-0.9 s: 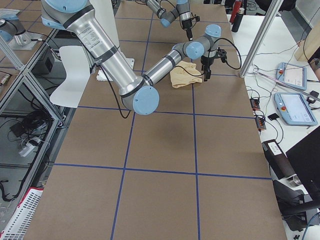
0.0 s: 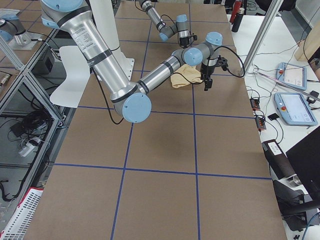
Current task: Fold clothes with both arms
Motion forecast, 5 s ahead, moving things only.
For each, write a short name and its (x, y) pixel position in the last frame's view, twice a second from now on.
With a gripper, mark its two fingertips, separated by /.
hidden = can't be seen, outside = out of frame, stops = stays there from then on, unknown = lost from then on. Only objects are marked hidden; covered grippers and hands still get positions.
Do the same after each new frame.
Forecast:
yellow cloth: (185, 74) (185, 74) (185, 74) (185, 74) (186, 70) (187, 67) stops
robot's left gripper: (187, 60)/(188, 61) (185, 62)/(185, 63) (185, 63)/(185, 64) (185, 63)/(185, 63) (190, 57)/(190, 57) (191, 55)/(191, 56) (196, 39)/(197, 40) (196, 18)/(195, 20) outside/(192, 4) outside outside
robot's right gripper: (202, 80)/(206, 90) (202, 80)/(205, 90) (201, 81)/(205, 91) (200, 82)/(204, 92) (200, 82)/(204, 92) (199, 83)/(203, 93) (201, 82)/(205, 92) (202, 87)/(206, 97) (199, 109)/(206, 121) (193, 127)/(200, 140) (189, 132)/(196, 146)

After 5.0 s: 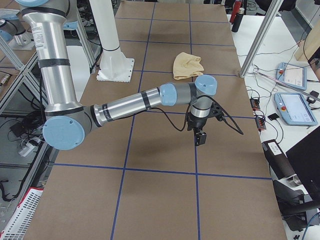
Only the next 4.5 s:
robot's right gripper: (189, 131)/(196, 145) (185, 136)/(191, 150) (182, 136)/(187, 151) (178, 137)/(182, 153) (171, 151)/(172, 169) (170, 157)/(170, 175) (170, 157)/(170, 175) stops

